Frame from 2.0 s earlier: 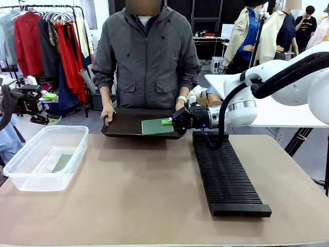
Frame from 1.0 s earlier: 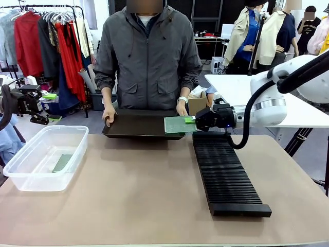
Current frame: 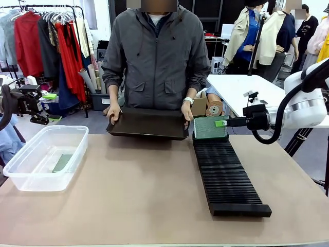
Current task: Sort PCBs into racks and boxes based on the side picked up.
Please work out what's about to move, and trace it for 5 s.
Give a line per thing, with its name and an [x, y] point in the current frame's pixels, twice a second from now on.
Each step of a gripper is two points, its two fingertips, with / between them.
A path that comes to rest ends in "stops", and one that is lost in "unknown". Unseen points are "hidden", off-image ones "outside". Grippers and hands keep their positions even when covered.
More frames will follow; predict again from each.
green circuit board: [210, 128] [217, 130] [218, 136] [218, 140] [217, 146] stops
robot's right gripper: [216, 124]/[216, 124] [223, 127]/[223, 127] [225, 133]/[225, 133] [224, 138]/[224, 138] [223, 144]/[223, 144] stops

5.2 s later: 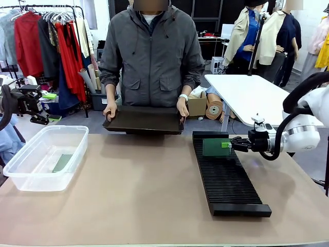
robot's right gripper: [222, 144]/[223, 145] [222, 145]/[223, 145] [223, 145]/[223, 145] [223, 146]/[223, 147] [223, 147]/[223, 147] [223, 148]/[224, 150] [224, 145]/[228, 150] stops

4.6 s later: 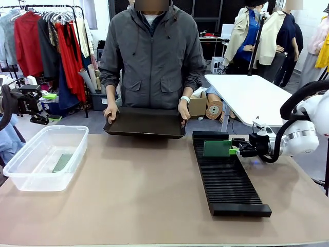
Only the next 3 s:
robot's right gripper: [225, 144]/[230, 151] [225, 144]/[230, 151] [225, 134]/[232, 140] [229, 122]/[240, 121] [234, 113]/[248, 100] [236, 115]/[244, 97] [235, 120]/[243, 101]

